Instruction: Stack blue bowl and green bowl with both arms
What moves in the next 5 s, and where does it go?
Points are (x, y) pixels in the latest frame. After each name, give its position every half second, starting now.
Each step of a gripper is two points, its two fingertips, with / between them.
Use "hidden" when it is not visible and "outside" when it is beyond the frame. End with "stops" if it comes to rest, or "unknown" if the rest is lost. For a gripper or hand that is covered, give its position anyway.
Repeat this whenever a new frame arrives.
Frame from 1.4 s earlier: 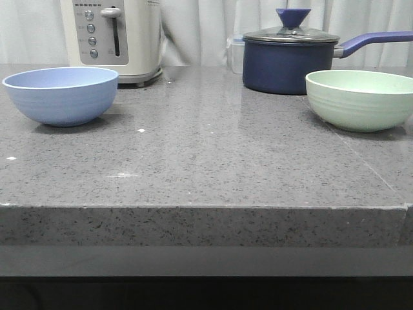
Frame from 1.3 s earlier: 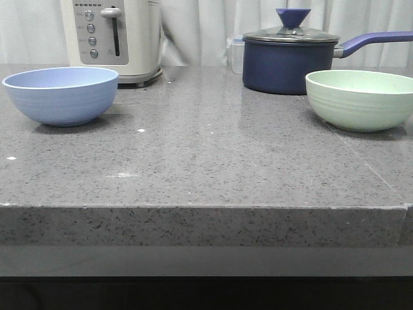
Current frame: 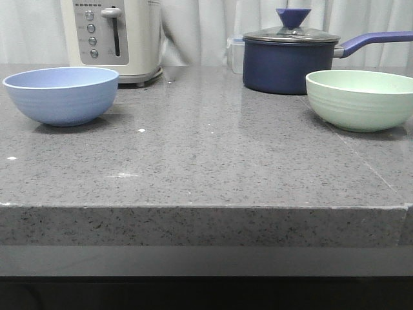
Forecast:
green bowl: (363, 100) (363, 100) (363, 100) (363, 100) (363, 100) (363, 100) (349, 98) (285, 84) (243, 83) (228, 96) (219, 103)
robot's right gripper: outside outside outside outside outside outside outside (356, 51)/(359, 51) (263, 77)/(266, 77) (256, 84)/(264, 85) (264, 18)/(287, 22)

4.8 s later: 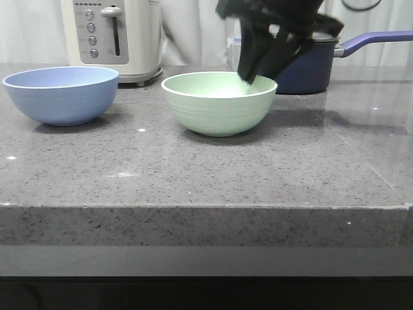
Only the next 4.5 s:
robot's left gripper: outside outside outside outside outside outside outside outside outside (16, 59)/(53, 54)
robot's right gripper: (250, 72)/(271, 75) outside (338, 63)/(338, 63) (302, 97)/(302, 97) (293, 91)/(293, 91) stops

